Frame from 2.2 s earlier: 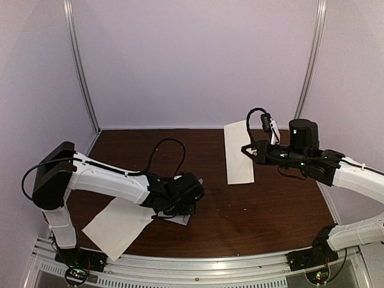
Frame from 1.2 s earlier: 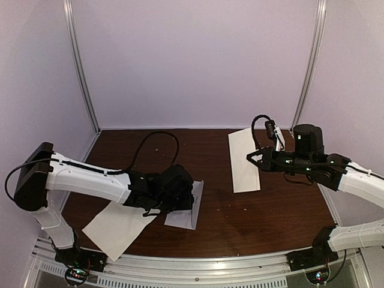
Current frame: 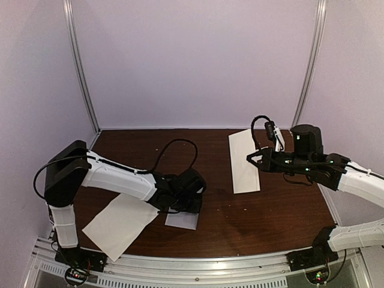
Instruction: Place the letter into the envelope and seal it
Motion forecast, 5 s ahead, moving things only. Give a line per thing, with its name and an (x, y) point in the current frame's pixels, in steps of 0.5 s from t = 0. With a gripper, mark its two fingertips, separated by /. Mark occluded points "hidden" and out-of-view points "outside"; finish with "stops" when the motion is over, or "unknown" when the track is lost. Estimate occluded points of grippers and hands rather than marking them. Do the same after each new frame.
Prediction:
narrow folded white letter: (244, 161) (242, 164) (242, 164) (241, 165) (238, 169) (233, 176) (220, 179) (213, 184) (210, 189) (214, 193) (220, 195)
lavender envelope: (185, 203) (190, 204) (193, 204) (197, 204) (199, 204) stops
robot's left gripper: (193, 204)/(198, 205) (200, 204)/(204, 205) (204, 203)/(207, 204) (207, 205)/(210, 205) (209, 205)/(212, 205) (207, 204)/(210, 204) (196, 199)/(199, 200) (190, 204)/(193, 205) stops
robot's right gripper: (248, 157)/(248, 157) (246, 160)/(246, 160) (245, 160)/(245, 160) (244, 161)/(244, 161) (242, 164)/(242, 164) (235, 172)/(235, 172) (223, 173)/(223, 173) (215, 179)/(215, 179) (208, 186)/(208, 186) (217, 188)/(217, 188) (225, 189)/(225, 189)

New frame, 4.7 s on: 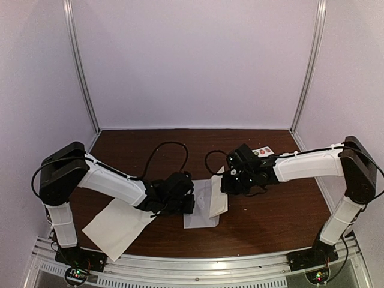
narrow folded white letter: (219, 194) (220, 196) (220, 199) (219, 201) (217, 201) (214, 200) (211, 200) (208, 200) stops
robot's left gripper: (190, 203)/(192, 203) (189, 202)/(192, 203) (178, 200)/(186, 200) (181, 203)/(188, 203) stops
robot's right gripper: (222, 188)/(222, 188) (225, 190)/(225, 190) (225, 195)/(225, 195) (223, 197)/(223, 197) (221, 197)/(221, 197) (218, 197)/(218, 197) (215, 196)/(215, 196) (210, 198)/(210, 198) (205, 198)/(207, 198) (209, 190)/(217, 190) (213, 197)/(218, 197)

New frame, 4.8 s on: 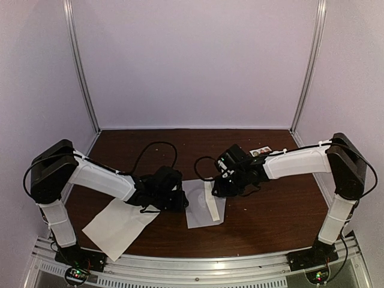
narrow folded white letter: (205, 201) (205, 201) (204, 201) (200, 202) (198, 202) (198, 202) (204, 202) (211, 203) (217, 203) (218, 203) hidden
lavender envelope: (205, 203) (205, 203) (204, 203) (203, 203) (203, 203) (203, 203) (209, 202) (215, 201) (222, 200) stops
letter sheet with ornate border: (121, 223) (121, 223) (121, 223) (121, 223) (121, 223) (121, 223) (123, 222) (124, 221) (125, 220) (141, 217) (150, 216)
robot's left gripper: (182, 204)/(188, 203) (183, 204)/(187, 204) (184, 205)/(187, 204) (185, 205)/(188, 204) (185, 205)/(188, 204) (185, 204)/(188, 204) (167, 190)/(182, 189) (123, 205)/(142, 199) (126, 207)/(143, 201) (154, 205)/(171, 200) (154, 189)/(172, 183)
robot's right gripper: (212, 194)/(217, 193) (213, 199)/(217, 198) (211, 200)/(213, 200) (209, 200)/(210, 200) (206, 201)/(207, 201) (205, 201)/(206, 202) (208, 200)/(211, 200) (220, 195)/(226, 196) (219, 187)/(229, 188) (206, 192)/(218, 195) (198, 206)/(209, 209)

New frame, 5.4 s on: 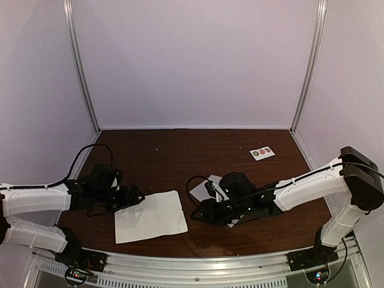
letter sheet with ornate border: (150, 217) (150, 217) (152, 217) (153, 217) (153, 217) (153, 217) (153, 215) (152, 204) (163, 187) (169, 183) (171, 183)
robot's left gripper: (126, 204)/(144, 197) (128, 211)/(146, 205) (132, 212)/(149, 207) (134, 212)/(150, 207) (134, 212)/(149, 208) (134, 212)/(150, 208) (133, 211)/(149, 207) (135, 176)/(150, 179) (152, 174)/(166, 188) (158, 180)/(172, 190) (165, 182)/(172, 187)
robot's right gripper: (191, 217)/(202, 220) (185, 229)/(194, 231) (182, 230)/(189, 233) (181, 229)/(187, 232) (187, 227)/(193, 230) (186, 228)/(189, 229) (190, 227)/(190, 227) (183, 203)/(183, 203) (187, 176)/(187, 176) (191, 173)/(191, 173) (192, 174)/(192, 174)

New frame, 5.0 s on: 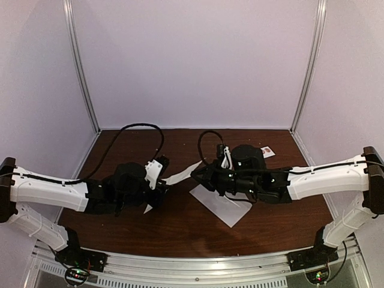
letter sheet with ornate border: (171, 183) (176, 176) (188, 172) (197, 187) (199, 196) (201, 198) (199, 205) (209, 180) (194, 161) (188, 145) (197, 148)
robot's left gripper: (165, 183)/(172, 188) (169, 174)/(169, 174) (171, 157)/(171, 157) (174, 170)/(174, 170) (175, 175)/(175, 175) (176, 176)/(176, 176) (178, 175)/(177, 177) (151, 140)/(158, 148) (163, 150)/(172, 153) (175, 151)/(172, 162) (172, 143)/(166, 154)
robot's right gripper: (192, 174)/(192, 174) (192, 160)/(198, 166) (215, 114)/(230, 120) (211, 147)/(222, 136) (203, 180)/(205, 171) (201, 187)/(201, 182) (200, 186)/(200, 186) (215, 166)/(215, 166) (213, 143)/(213, 143) (213, 122)/(213, 122) (214, 127)/(214, 127)

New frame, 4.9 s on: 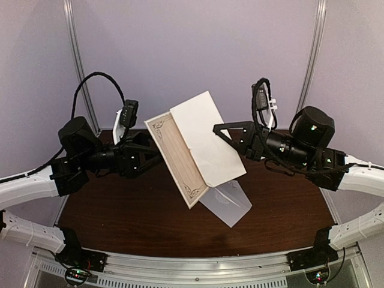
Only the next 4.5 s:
letter sheet with ornate border: (196, 148) (197, 149) (197, 149) (197, 150) (191, 141) (187, 134) (179, 131) (186, 153) (194, 162) (197, 152)
robot's left gripper: (172, 144)/(166, 155) (184, 146)/(179, 155) (185, 145)/(183, 148) (188, 146)/(187, 147) (184, 141)/(184, 141) (178, 132)/(178, 132) (164, 125)/(164, 125) (180, 151)/(180, 151) (188, 161)/(188, 162) (193, 168)/(192, 170)
robot's right gripper: (214, 128)/(214, 128) (209, 130)/(209, 130) (206, 133)/(206, 133) (202, 137)/(202, 137) (202, 139)/(204, 138) (201, 167)/(205, 165) (211, 176)/(220, 173) (222, 147)/(229, 144) (196, 165)/(198, 164) (199, 146)/(199, 146)

